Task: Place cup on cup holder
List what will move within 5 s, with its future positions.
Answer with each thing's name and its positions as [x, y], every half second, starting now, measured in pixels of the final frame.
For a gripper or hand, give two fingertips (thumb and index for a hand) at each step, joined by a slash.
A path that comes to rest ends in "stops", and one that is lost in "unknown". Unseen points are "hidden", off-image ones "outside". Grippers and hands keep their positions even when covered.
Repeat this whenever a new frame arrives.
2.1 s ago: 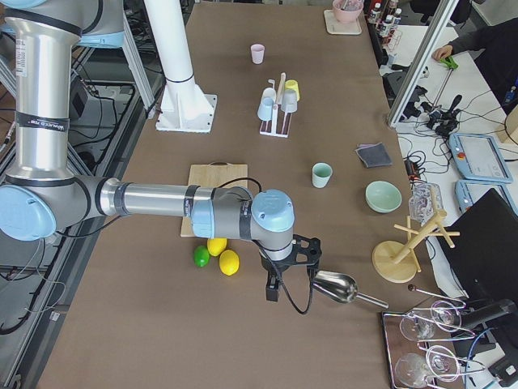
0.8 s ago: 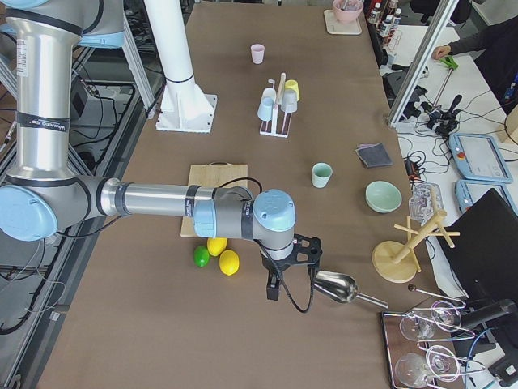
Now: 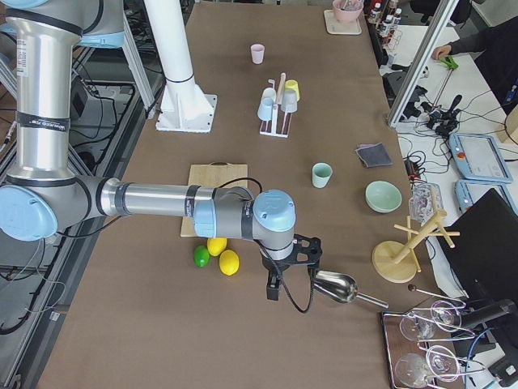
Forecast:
human hand: [439, 57]/[433, 58] [448, 58]/[447, 63] [469, 58]/[470, 64] [499, 57]/[500, 64] outside outside outside outside outside outside outside
robot's left gripper: outside/[277, 3] outside/[277, 3] outside/[277, 3] outside/[278, 3] outside/[278, 3] outside/[284, 1] outside [301, 1]/[299, 11] [303, 22]/[301, 32] [294, 41]/[290, 50] [287, 42]/[281, 49]
robot's right gripper: [280, 264]/[276, 294] [280, 264]/[276, 294] [280, 263]/[276, 293] [280, 262]/[276, 292] [281, 257]/[277, 287] [283, 239]/[281, 267] [294, 200]/[290, 224] [299, 168]/[298, 188] [295, 158]/[301, 175] [311, 151]/[319, 168] [331, 147]/[341, 163]

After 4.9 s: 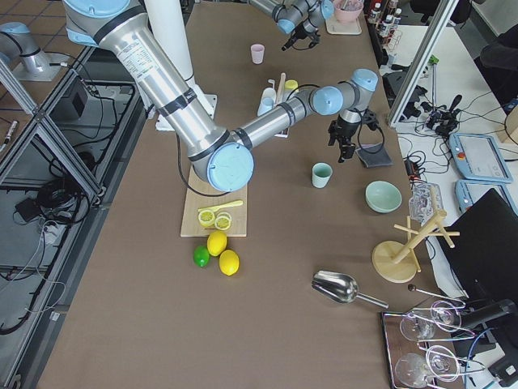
mint green cup: [321, 175] [321, 175] [321, 175] [321, 175] [321, 175] [321, 175] [321, 175] [321, 174] [320, 173] [326, 167] [338, 157]
robot's left gripper: [288, 42]/[281, 49] [284, 42]/[278, 49] [279, 45]/[272, 52] [276, 45]/[268, 52] [274, 46]/[266, 53] [272, 47]/[264, 55] [267, 49]/[259, 57] [264, 49]/[256, 57] stops
robot's right gripper: [330, 146]/[340, 162] [335, 155]/[345, 170] [336, 163]/[346, 178] [332, 164]/[340, 180] [325, 164]/[334, 180] [323, 168]/[333, 183] [316, 172]/[328, 187] [310, 173]/[321, 188] [310, 173]/[320, 184] [320, 167]/[329, 179] [333, 155]/[342, 167]

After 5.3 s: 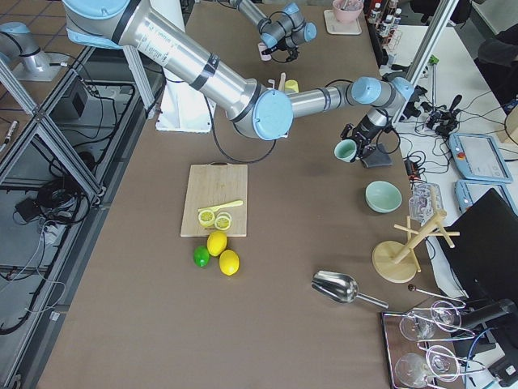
mint green cup: [346, 151] [349, 144] [352, 138] [354, 131] [344, 116] [333, 101] [322, 92] [312, 92] [301, 92] stops
pink cup: [265, 51] [274, 53] [284, 55] [294, 57] [285, 52] [274, 46] [268, 45] [269, 54] [271, 63] [273, 66] [276, 68]
robot's left gripper: [268, 49]/[262, 53] [282, 57]/[275, 61] [290, 56]/[282, 59] [298, 57]/[289, 59] [288, 51]/[277, 54] [277, 34]/[266, 37] [273, 49]/[264, 53] [274, 60]/[266, 65] [275, 65]/[267, 70] [278, 64]/[270, 69] [281, 66]/[273, 71]
robot's right gripper: [340, 150]/[351, 161] [348, 145]/[360, 155] [357, 136]/[370, 145] [350, 124]/[363, 133] [348, 107]/[360, 116] [334, 93]/[347, 101] [312, 86]/[325, 94] [297, 85]/[310, 92] [289, 85]/[302, 92] [294, 85]/[308, 91] [294, 85]/[308, 92]

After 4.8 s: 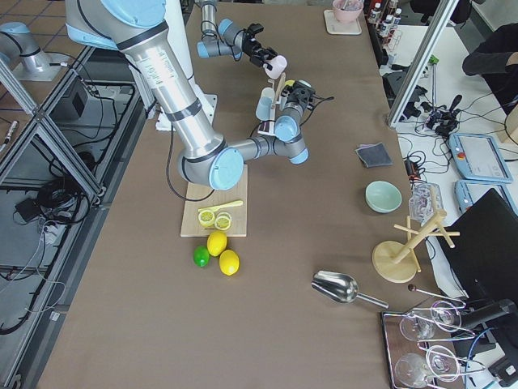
mint green cup: [300, 91] [297, 93] [294, 96] [291, 101] [289, 107] [288, 111] stops
pink cup: [275, 66] [276, 70] [276, 73] [275, 78] [274, 82] stops
robot's left gripper: [280, 65]/[272, 70] [282, 68]/[274, 73] [281, 70]/[273, 76] [281, 72]/[273, 78] [281, 72]/[271, 80] [281, 69]/[270, 76] [278, 54]/[265, 61] [291, 39]/[282, 46] [292, 15]/[292, 22] outside/[291, 4] outside
robot's right gripper: [296, 85]/[309, 92] [292, 85]/[305, 92] [289, 86]/[302, 93] [287, 88]/[300, 94] [289, 89]/[307, 98] [313, 92]/[331, 102] [342, 98]/[358, 112] [353, 114]/[365, 129] [340, 157]/[347, 173] [320, 172]/[323, 189] [297, 213]/[300, 236]

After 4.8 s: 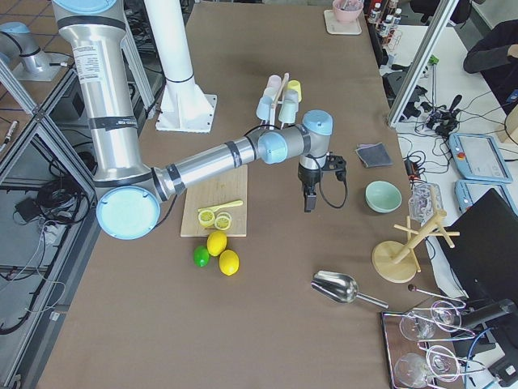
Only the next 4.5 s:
robot's right gripper: [305, 192]/[307, 212] [291, 240]/[291, 267] [290, 257]/[285, 286] [292, 254]/[289, 283] [293, 251]/[291, 280] stops

